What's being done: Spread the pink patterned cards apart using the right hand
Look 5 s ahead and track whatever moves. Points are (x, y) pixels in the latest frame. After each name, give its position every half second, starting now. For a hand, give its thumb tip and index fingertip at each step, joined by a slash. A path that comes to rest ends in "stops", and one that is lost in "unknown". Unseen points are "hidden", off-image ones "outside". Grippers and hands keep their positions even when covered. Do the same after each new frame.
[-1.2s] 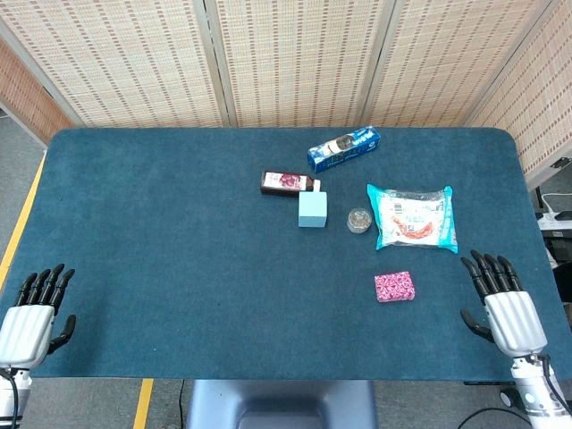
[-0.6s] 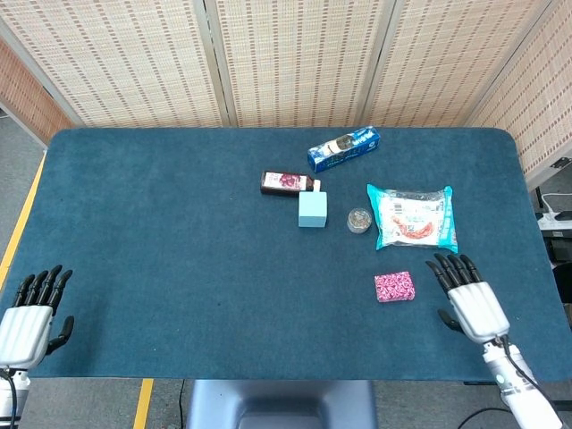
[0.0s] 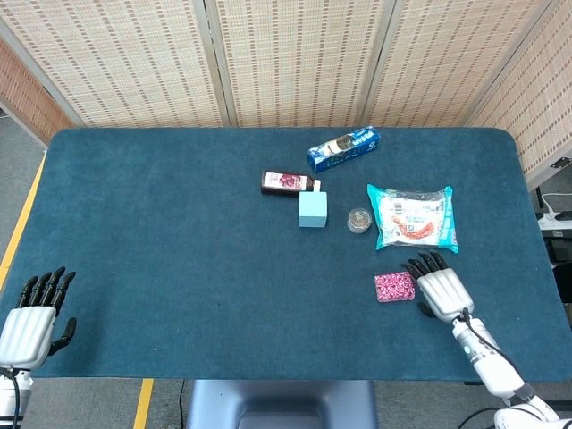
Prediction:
pink patterned card stack: (394, 287) (394, 287) (394, 287) (394, 286) (393, 286) (390, 283) (365, 286) (334, 296) stops
left robot hand: (73, 319)/(74, 273) (74, 320)/(75, 273) (76, 321)/(76, 274) (76, 321)/(77, 274) (76, 321)/(78, 274) (76, 321)/(77, 275) (76, 322)/(77, 276) (76, 323)/(78, 277) (77, 324)/(79, 278) (80, 325)/(83, 279) (85, 326)/(88, 280)
right robot hand: (419, 304)/(403, 265) (407, 302)/(392, 266) (399, 301)/(386, 268) (397, 300)/(384, 268) (395, 299)/(383, 267) (392, 296)/(381, 264) (370, 299)/(356, 268) (342, 309)/(322, 280) (349, 309)/(326, 277) (381, 305)/(355, 265) (408, 305)/(384, 265)

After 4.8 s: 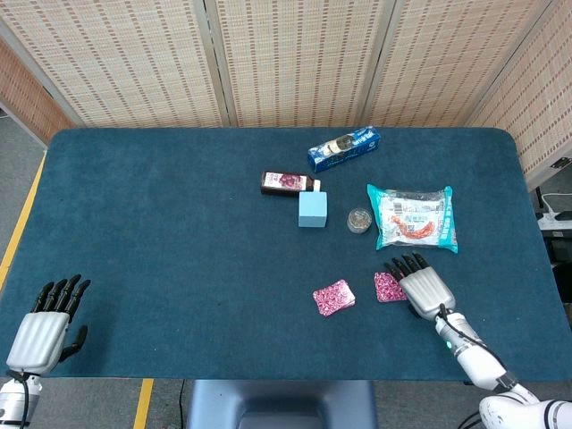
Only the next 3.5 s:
pink patterned card stack: (394, 287) (394, 287) (394, 288) (394, 291) (393, 289) (387, 290) (380, 328) (381, 332)
right robot hand: (410, 306)/(385, 264) (404, 305)/(383, 266) (400, 304)/(383, 271) (400, 305)/(383, 274) (397, 303)/(382, 271) (391, 303)/(376, 273) (389, 340)/(367, 312) (392, 342)/(362, 307)

